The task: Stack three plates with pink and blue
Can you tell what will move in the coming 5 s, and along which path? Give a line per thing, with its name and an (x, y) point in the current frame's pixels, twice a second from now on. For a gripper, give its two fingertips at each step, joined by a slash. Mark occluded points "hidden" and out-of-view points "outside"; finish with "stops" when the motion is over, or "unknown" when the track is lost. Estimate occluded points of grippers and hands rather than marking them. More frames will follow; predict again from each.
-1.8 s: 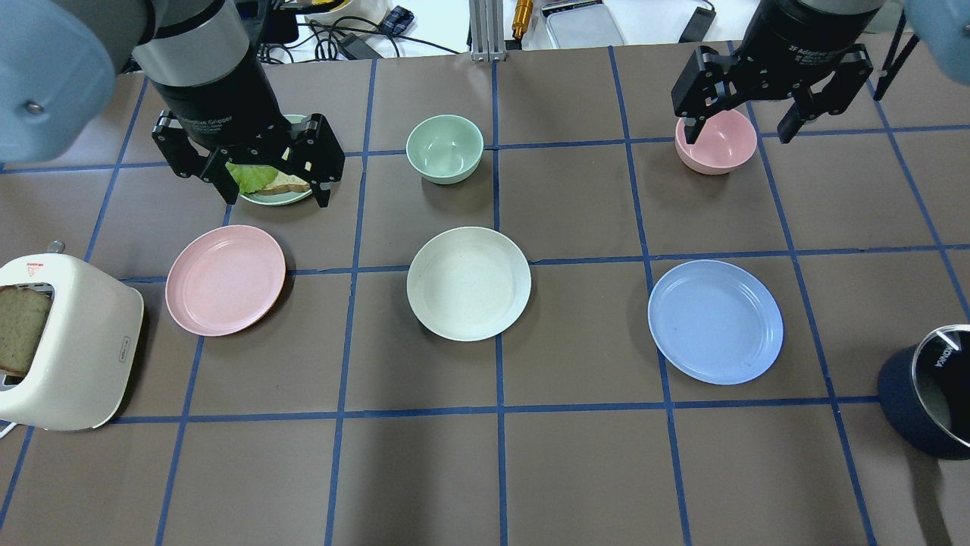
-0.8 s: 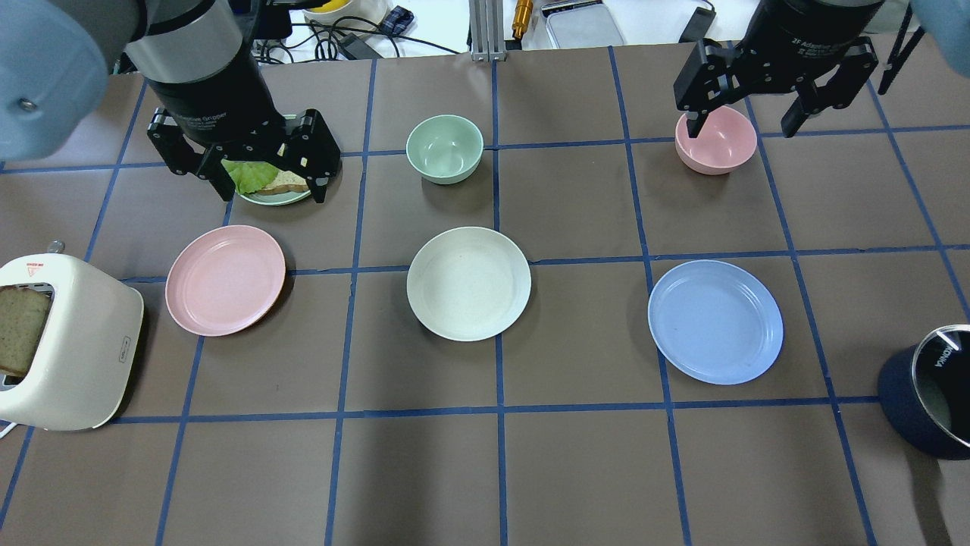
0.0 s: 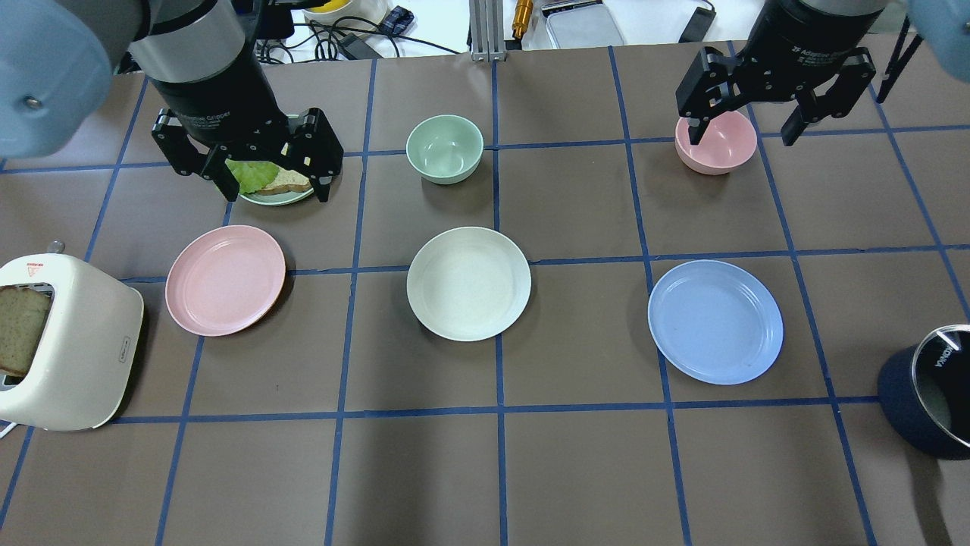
pink plate: (226, 279) (226, 279) (226, 279) (226, 279) (226, 279) (226, 279) (226, 279) (227, 279) (245, 271) (274, 260) (353, 247)
blue plate: (715, 322) (715, 322) (715, 322) (715, 322) (715, 322) (715, 322) (715, 322) (715, 322) (713, 306) (713, 285) (722, 257)
robot's left gripper: (240, 196)/(323, 196) (239, 194)/(321, 194) (238, 194)/(315, 192) (252, 228)/(316, 227) (272, 265)/(327, 264) (274, 273)/(326, 275) (279, 278)/(311, 280) (281, 281)/(298, 282) (292, 277)/(294, 277) (327, 255)/(329, 255) (418, 234)/(420, 234)
robot's right gripper: (696, 137)/(781, 139) (706, 133)/(791, 135) (711, 121)/(796, 124) (725, 144)/(804, 148) (756, 212)/(824, 216) (775, 276)/(837, 281) (766, 314)/(821, 321) (763, 317)/(795, 321) (771, 312)/(774, 313) (775, 283)/(779, 283) (793, 250)/(796, 250)

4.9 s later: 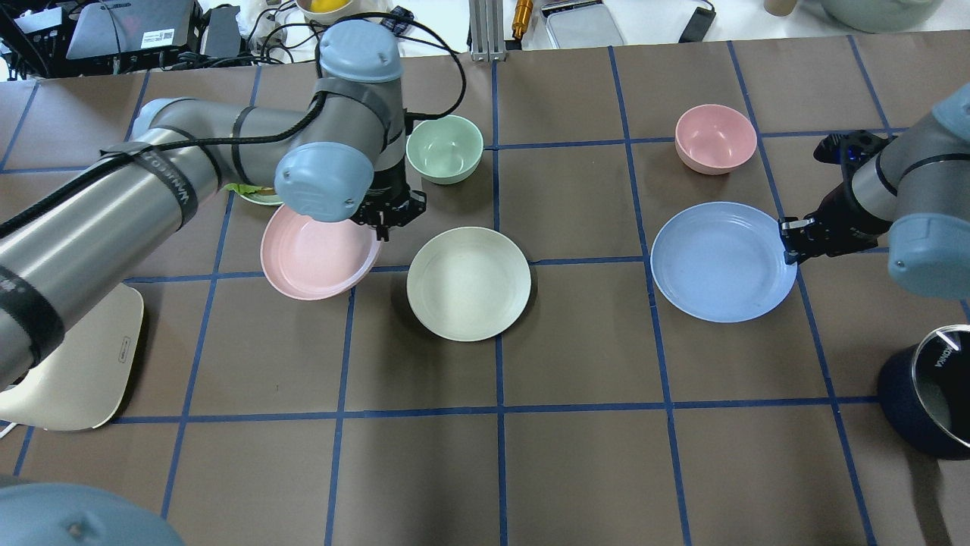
pink plate: (321, 244) (428, 254) (461, 272) (467, 284) stops
blue plate: (723, 261) (719, 247) (717, 241) (716, 239) (707, 235) (663, 237) (595, 238) (527, 240) (490, 245) (482, 254) (471, 275)
robot's left gripper: (384, 236)/(387, 236) (489, 245)/(491, 245) (519, 264)/(522, 264) (506, 263)/(534, 262) (445, 219)/(505, 220) (357, 191)/(428, 190) (277, 175)/(357, 172) (252, 190)/(331, 187) (245, 192)/(325, 189) stops
robot's right gripper: (789, 258)/(792, 258) (787, 240)/(790, 241) (784, 234)/(787, 234) (785, 232)/(788, 232) (776, 226)/(779, 226) (729, 226)/(731, 226) (656, 229)/(658, 229) (580, 240)/(583, 241) (547, 243)/(550, 243) (545, 251)/(547, 251) (535, 271)/(537, 271)

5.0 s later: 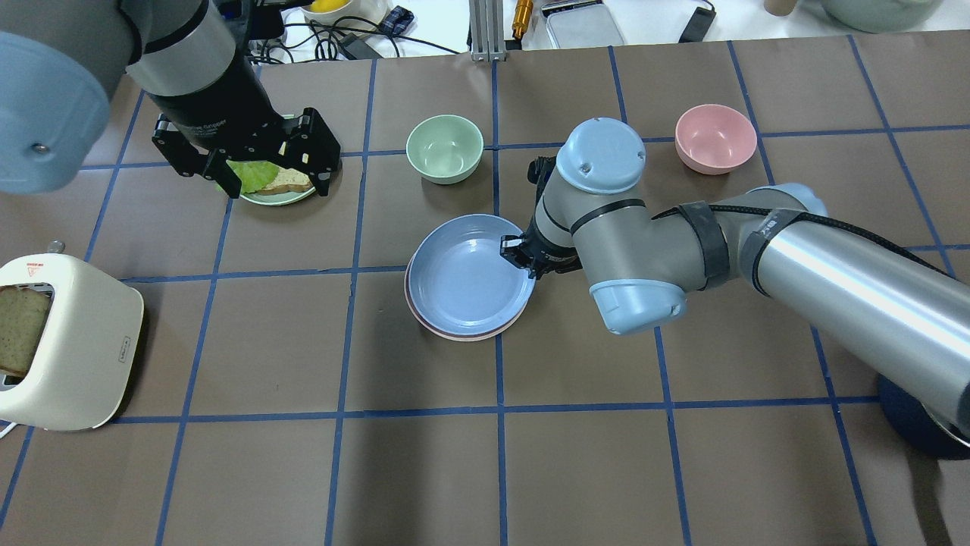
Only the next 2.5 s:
robot's right gripper: (535, 270)/(537, 271) (527, 279)/(534, 280) (541, 222)/(589, 228) (607, 173)/(670, 172) (641, 152)/(715, 145) (653, 148)/(732, 139)

